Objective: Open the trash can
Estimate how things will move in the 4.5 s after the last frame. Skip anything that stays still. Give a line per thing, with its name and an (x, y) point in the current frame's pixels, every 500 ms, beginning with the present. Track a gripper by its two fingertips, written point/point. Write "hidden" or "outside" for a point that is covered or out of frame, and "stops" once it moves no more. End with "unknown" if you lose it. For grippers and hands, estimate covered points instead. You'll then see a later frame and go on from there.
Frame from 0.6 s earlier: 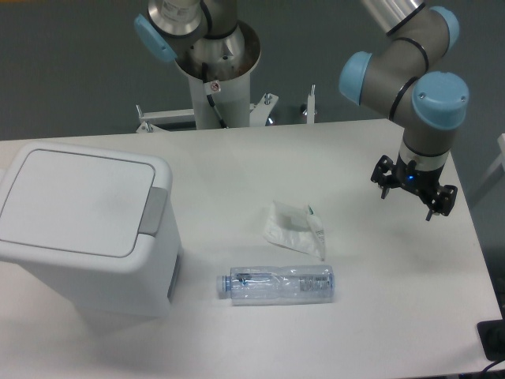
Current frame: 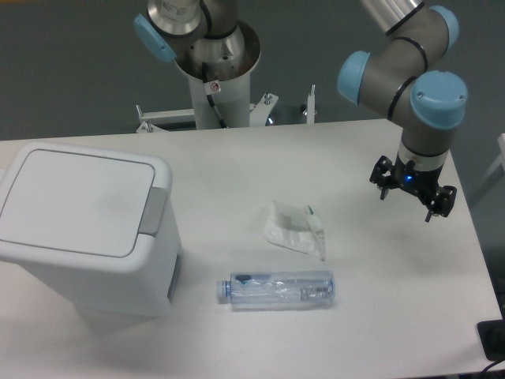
white trash can lid: (77, 203) (77, 203) (77, 203) (77, 203) (77, 203) (77, 203) (39, 170) (18, 170) stops
gripper: (428, 216)/(387, 197) (400, 232)/(355, 218) (359, 260)/(311, 249) (290, 267)/(238, 250) (233, 244)/(177, 222) (216, 237)/(162, 214) (212, 240)/(160, 218) (213, 237)/(159, 214) (294, 232)/(238, 215) (434, 225)/(385, 220)

